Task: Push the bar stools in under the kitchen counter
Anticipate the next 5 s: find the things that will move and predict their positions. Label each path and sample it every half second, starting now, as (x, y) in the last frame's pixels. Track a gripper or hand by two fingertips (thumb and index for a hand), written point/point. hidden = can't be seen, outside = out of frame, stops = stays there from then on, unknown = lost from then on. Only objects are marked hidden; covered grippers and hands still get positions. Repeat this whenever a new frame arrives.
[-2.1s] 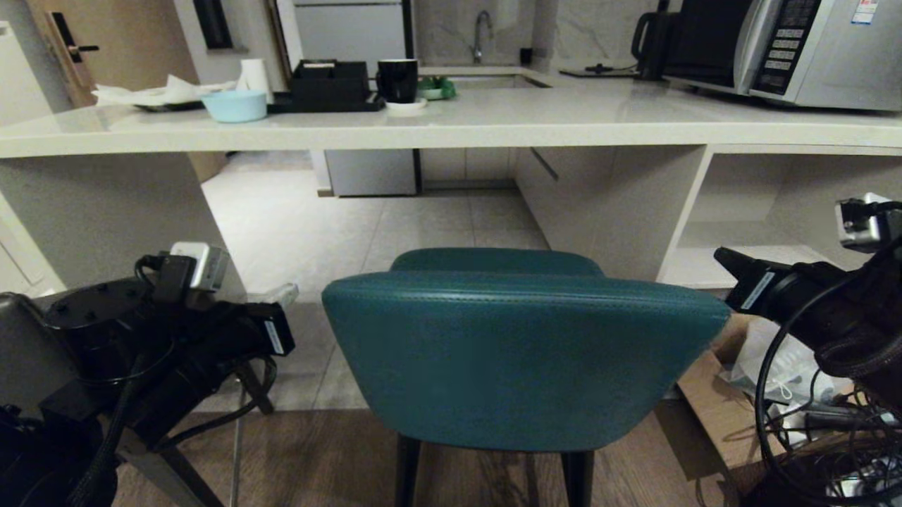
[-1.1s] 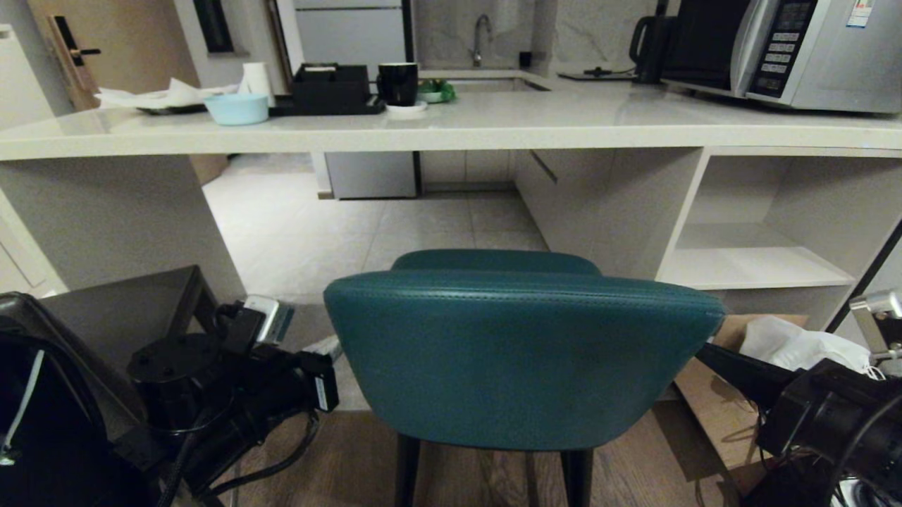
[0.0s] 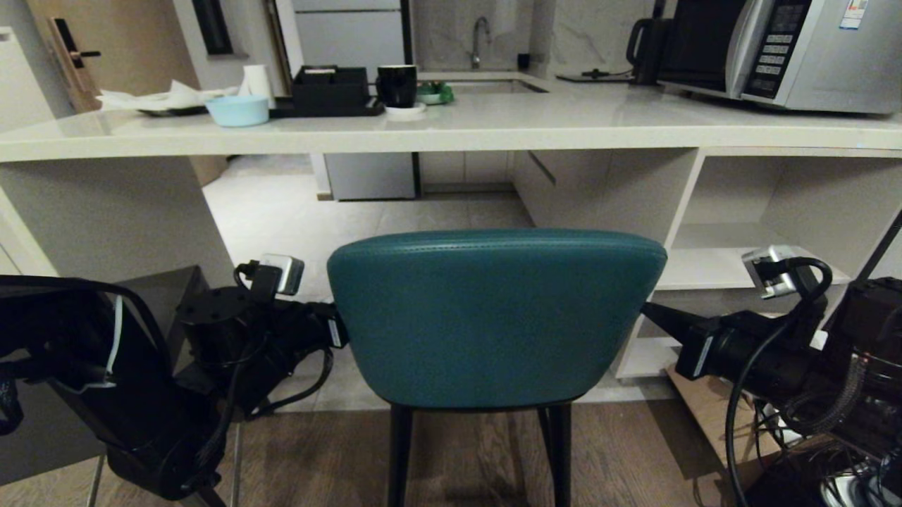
robot's left gripper: (352, 281)/(353, 282) (350, 285)/(351, 285) (340, 305)/(342, 305) (311, 303)/(313, 303) (346, 294)/(348, 295) (359, 298)/(361, 298) (369, 283)/(371, 283) (362, 278)/(364, 278) (299, 269)/(301, 269) (335, 311)/(336, 311) (361, 302)/(363, 303)
robot's right gripper: (627, 308)/(628, 308) (608, 303)/(609, 302) (628, 339)/(629, 339) (631, 316)/(632, 316) (593, 306)/(594, 305) (585, 292)/(586, 292) (601, 300)/(602, 299) (605, 298)/(606, 298) (641, 297)/(642, 297) (631, 315)/(632, 314) (596, 303)/(597, 303)

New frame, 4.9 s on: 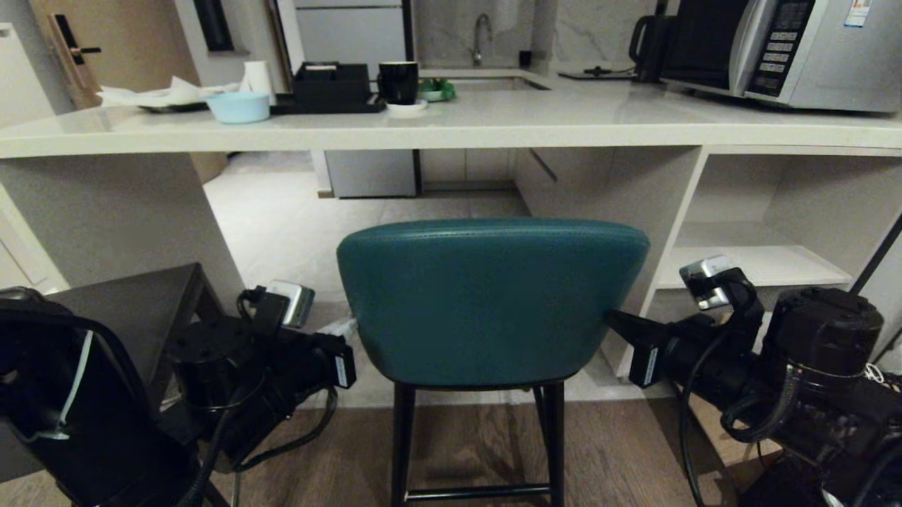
teal bar stool: (489, 358) (501, 349) (504, 338) (501, 330) (500, 325) (501, 323) (503, 321) (505, 314) (510, 303) (513, 296) (513, 296)
gray leather bar stool: (106, 392) (106, 392) (106, 392) (106, 392) (106, 392) (91, 405) (82, 413) stops
robot's left gripper: (359, 311)/(360, 311) (376, 290)/(378, 290) (383, 274)/(385, 274) (390, 266)/(391, 266) (392, 266)/(393, 267) (392, 266)/(393, 266) (394, 269)/(395, 269) (374, 315)/(376, 315) (346, 309)/(348, 309) (326, 286)/(328, 286) (245, 251)/(248, 251)
robot's right gripper: (602, 306)/(603, 306) (582, 308)/(584, 307) (559, 299)/(560, 299) (551, 289)/(552, 289) (550, 287)/(551, 287) (549, 285)/(550, 284) (550, 289)/(551, 289) (563, 290)/(564, 290) (579, 253)/(580, 253) (592, 260)/(593, 260) (677, 225)/(678, 225)

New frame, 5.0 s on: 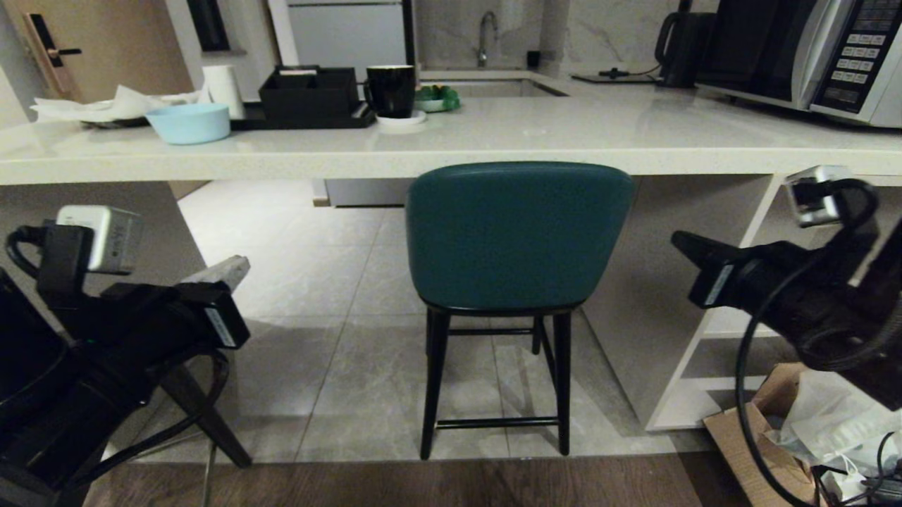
teal bar stool: (513, 296) (513, 296) (513, 296) (513, 296) (513, 296) (512, 293) (509, 287) (499, 265) (496, 252) (513, 252) (530, 252)
gray leather bar stool: (79, 415) (79, 415) (79, 415) (79, 415) (79, 415) (82, 413) (87, 408) (104, 393) (117, 383) (127, 385) (137, 386)
human hand on the right: outside outside outside outside outside outside outside (268, 73)/(272, 80) (238, 76)/(242, 82) (205, 68)/(211, 77) (172, 59)/(179, 72)
robot's left gripper: (245, 251)/(248, 251) (31, 259)/(35, 259) outside outside outside outside stops
robot's right gripper: (677, 225)/(678, 225) (892, 215)/(894, 215) outside outside outside outside outside stops

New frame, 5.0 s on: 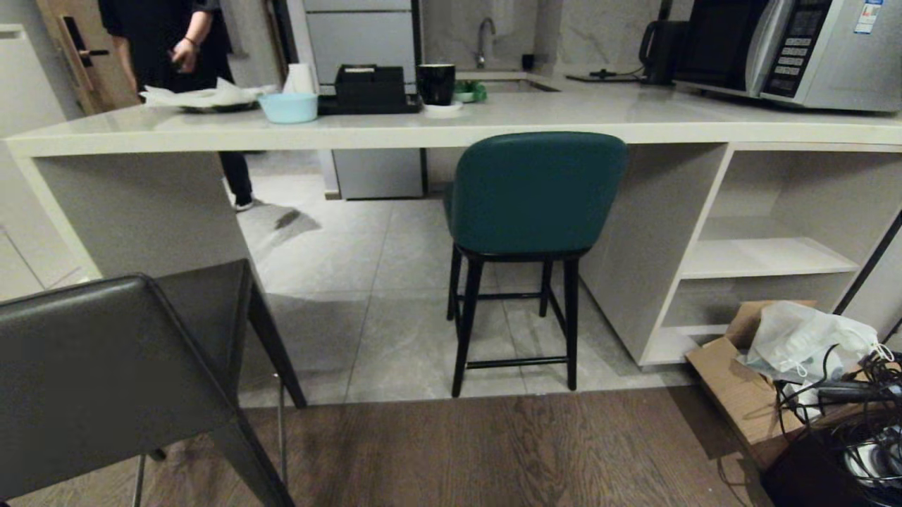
teal bar stool: (530, 252) (557, 251) (571, 246) (565, 240) (569, 238) (587, 237) (618, 237) (641, 237) (649, 237) stops
gray leather bar stool: (137, 386) (154, 389) (167, 386) (172, 378) (181, 375) (201, 375) (264, 376) (332, 375) (355, 375) stops
human hand on the left: (144, 97)/(140, 104) (67, 115)/(61, 123) (21, 125)/(14, 134) outside outside outside outside outside outside outside outside
human hand on the right: (172, 59)/(179, 72) (174, 90)/(182, 100) (101, 108)/(113, 121) (8, 132)/(26, 151) (17, 162)/(37, 183) outside outside outside outside outside outside
robot's left gripper: outside outside outside outside outside outside outside outside outside outside (51, 382)/(55, 382)
robot's right gripper: outside outside outside outside outside outside outside outside outside outside (853, 299)/(855, 299)

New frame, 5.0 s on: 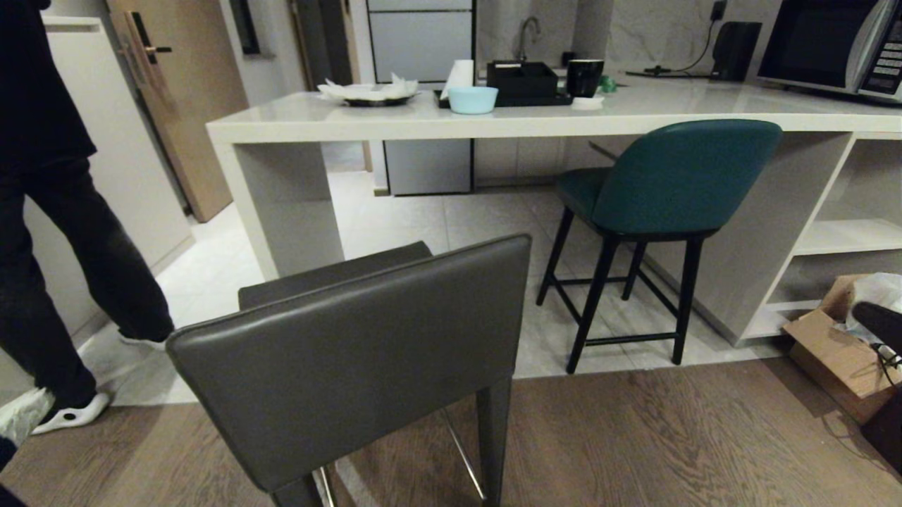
gray leather bar stool: (357, 375) (357, 375) (357, 375) (357, 376) (366, 376) (387, 376) (394, 375) (396, 376) (401, 373) (410, 366) (419, 359)
robot's left gripper: (51, 382)/(55, 382) (162, 335)/(164, 334) (191, 338)/(194, 337) (204, 339)/(207, 339) (230, 321)/(233, 320) (262, 297)/(264, 296) (252, 298)/(254, 297) (205, 274)/(207, 273) (232, 306)/(234, 305) (275, 291)/(277, 291) (289, 281)/(290, 281)
robot's right gripper: (853, 299)/(855, 299) (643, 198)/(645, 198) (556, 199)/(557, 199) (499, 235)/(500, 235) (503, 245)/(504, 244) (514, 247)/(515, 247) (541, 226)/(542, 226) (588, 213)/(590, 213) (558, 289)/(559, 289) (537, 300)/(538, 299) (521, 291)/(522, 290)

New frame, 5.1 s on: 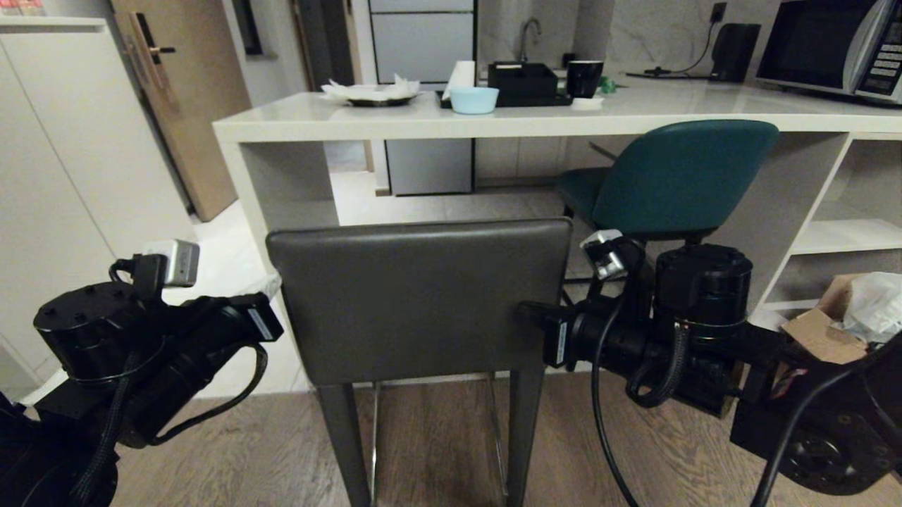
gray leather bar stool: (421, 358) (421, 372) (421, 372) (421, 372) (407, 371) (401, 365) (427, 354) (455, 347) stops
robot's left gripper: (290, 285)/(292, 285) (269, 313)/(271, 312) (258, 284)/(260, 284) (266, 287)/(268, 287) (284, 277)/(286, 277) (298, 290)/(300, 290) (310, 271)/(311, 271) (312, 273)/(313, 273) (267, 293)/(269, 293) (295, 300)/(297, 299) (320, 301)/(323, 301)
robot's right gripper: (522, 293)/(523, 292) (548, 308)/(549, 308) (596, 297)/(597, 297) (606, 286)/(607, 285) (545, 286)/(546, 285) (518, 271)/(519, 271) (524, 288)/(525, 287) (541, 285)/(542, 284) (607, 261)/(608, 261) (625, 233)/(626, 232) (597, 204)/(598, 204)

